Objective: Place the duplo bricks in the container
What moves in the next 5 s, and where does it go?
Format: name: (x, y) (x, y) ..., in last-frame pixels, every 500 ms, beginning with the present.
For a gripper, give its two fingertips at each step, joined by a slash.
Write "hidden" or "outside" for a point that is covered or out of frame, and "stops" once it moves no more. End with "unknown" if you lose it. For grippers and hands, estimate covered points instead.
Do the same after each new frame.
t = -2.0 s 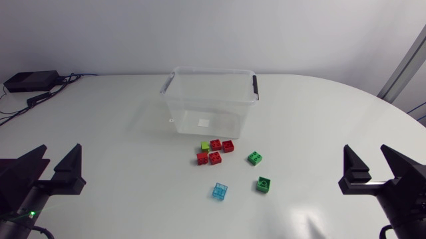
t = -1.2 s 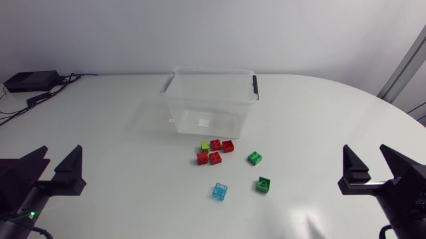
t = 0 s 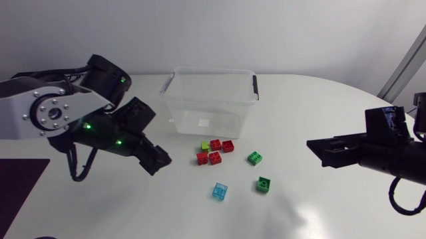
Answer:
translucent blue brick: (220, 191) (220, 191) (220, 191) (220, 191) (220, 191) (222, 195) (220, 185) (206, 107) (208, 77) (201, 111) (199, 118)
dark green brick: (264, 185) (264, 185) (264, 185) (264, 185) (264, 185) (264, 185) (264, 185) (268, 175) (259, 135) (241, 99) hidden
robot's left gripper: (152, 151)/(171, 169) (192, 164)/(197, 193) (215, 166)/(214, 194) (219, 177)/(214, 205) (219, 182)/(213, 205) (216, 196)/(212, 208) (213, 186)/(210, 196) (201, 112)/(202, 122) (203, 83)/(209, 90) (179, 58)/(197, 76) (175, 103)/(191, 126)
robot's right gripper: (304, 144)/(333, 141) (290, 174)/(311, 160) (275, 182)/(290, 162) (265, 193)/(277, 171) (263, 199)/(275, 177) (262, 200)/(273, 177) (259, 194)/(265, 181) (265, 183)/(269, 174) (256, 143)/(262, 135) (238, 104)/(245, 98) (227, 88)/(234, 83)

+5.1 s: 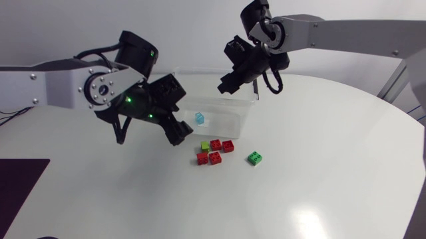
red brick: (202, 158) (202, 158) (202, 158) (202, 158) (202, 158) (202, 158) (202, 157) (202, 153) (202, 146) (201, 140) (199, 105)
robot's left gripper: (178, 113)/(192, 137) (191, 134)/(201, 160) (196, 148)/(204, 173) (199, 151)/(205, 174) (201, 159)/(203, 171) (198, 154)/(200, 163) (197, 156)/(201, 174) (199, 156)/(203, 175) (202, 161)/(204, 168) (199, 158)/(201, 164) (195, 109)/(199, 115)
robot's right gripper: (224, 91)/(234, 84) (237, 87)/(258, 73) (258, 133)/(280, 115) (261, 159)/(281, 141) (255, 172)/(273, 157) (247, 165)/(264, 152) (247, 166)/(263, 153) (248, 166)/(263, 153) (248, 165)/(264, 153) (251, 164)/(261, 155) (257, 161)/(263, 156)

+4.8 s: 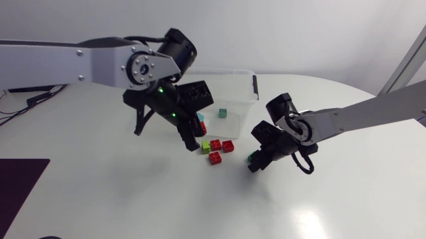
translucent blue brick: (199, 118) (199, 118) (204, 115) (208, 112) stops
green brick: (254, 157) (264, 141) (253, 108) (237, 86) (228, 114) (229, 117) (229, 117) (229, 117) (229, 117) (229, 117) hidden
lime green brick: (206, 147) (206, 147) (206, 147) (206, 147) (206, 147) (206, 147) (206, 147) (206, 147) (206, 147) (206, 147) (190, 136)
red brick: (200, 129) (198, 70) (182, 120) (198, 113) stops
robot's left gripper: (199, 133)/(201, 140) (196, 74)/(200, 79) (188, 81)/(202, 93) (168, 65)/(190, 82) (175, 106)/(195, 129) (192, 131)/(205, 157) (197, 141)/(207, 165) (199, 137)/(208, 160) (202, 138)/(209, 158) (207, 147)/(209, 155) (189, 140)/(192, 148)
robot's right gripper: (253, 163)/(259, 158) (263, 148)/(270, 142) (251, 115)/(259, 110) (237, 92)/(245, 88) (226, 93)/(240, 86) (239, 89)/(262, 76) (250, 133)/(272, 116) (246, 158)/(266, 139) (232, 174)/(250, 154) (222, 176)/(239, 158) (208, 169)/(225, 153)

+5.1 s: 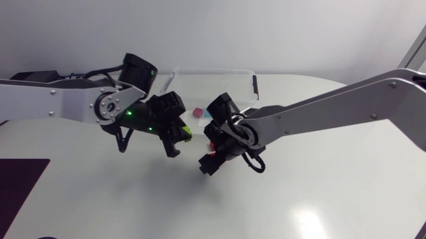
lime green brick: (186, 133) (174, 121) (170, 116) (172, 79) (184, 74) (191, 106) (192, 121) (192, 121) (192, 121) hidden hidden
red brick: (215, 158) (216, 158) (216, 159) (225, 153) (236, 130) (235, 95) (230, 84) (220, 126) (219, 129) stops
robot's left gripper: (186, 132)/(189, 141) (175, 120)/(179, 129) (171, 114)/(175, 124) (165, 79)/(171, 88) (184, 73)/(190, 79) (183, 70)/(199, 83) (167, 63)/(189, 84) (194, 114)/(208, 140) (201, 144)/(211, 167) (208, 136)/(218, 157) (209, 135)/(218, 155)
robot's right gripper: (207, 166)/(224, 151) (210, 165)/(227, 154) (211, 165)/(222, 159) (219, 166)/(227, 161) (234, 134)/(243, 130) (231, 89)/(241, 87) (226, 88)/(235, 86) (224, 86)/(243, 81) (247, 83)/(272, 77) (257, 129)/(280, 121) (259, 142)/(282, 132)

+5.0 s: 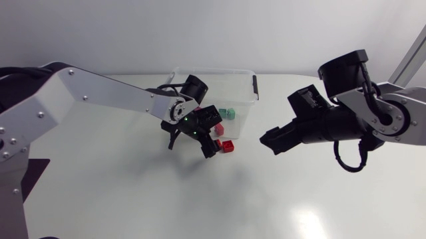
red brick: (216, 145) (216, 145) (216, 145) (215, 146) (214, 143) (211, 126) (203, 104) (195, 82) (191, 110) stops
red brick: (228, 146) (228, 146) (228, 146) (228, 146) (228, 146) (228, 146) (228, 146) (228, 146) (228, 147) (226, 127) (224, 108)
robot's left gripper: (209, 135)/(218, 155) (210, 136)/(218, 152) (210, 139)/(217, 153) (212, 144)/(216, 152) (209, 157)/(212, 164) (207, 89)/(212, 97) (192, 67)/(198, 72) (190, 67)/(201, 75) (182, 66)/(200, 79) (162, 47)/(185, 63) (145, 60)/(169, 77)
robot's right gripper: (259, 142)/(282, 132) (261, 143)/(284, 132) (264, 143)/(286, 132) (266, 145)/(288, 135) (263, 149)/(284, 138) (240, 160)/(261, 146) (221, 156)/(241, 145) (217, 153)/(237, 145) (224, 151)/(235, 147) (236, 121)/(245, 117) (233, 75)/(243, 72)

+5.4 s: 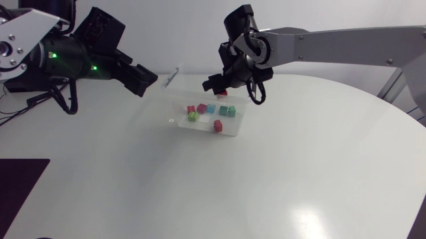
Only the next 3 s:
red brick: (222, 92) (224, 108) (225, 118) stops
robot's left gripper: (133, 66)/(159, 85) (96, 65)/(130, 83) (56, 80)/(96, 94) (25, 96)/(72, 108) (20, 115)/(68, 124) (42, 138)/(84, 142) unknown
robot's right gripper: (216, 89)/(231, 85) (245, 63)/(276, 56) (316, 78)/(355, 70) (351, 110)/(396, 103) (361, 121)/(409, 115) (348, 138)/(390, 137) unknown

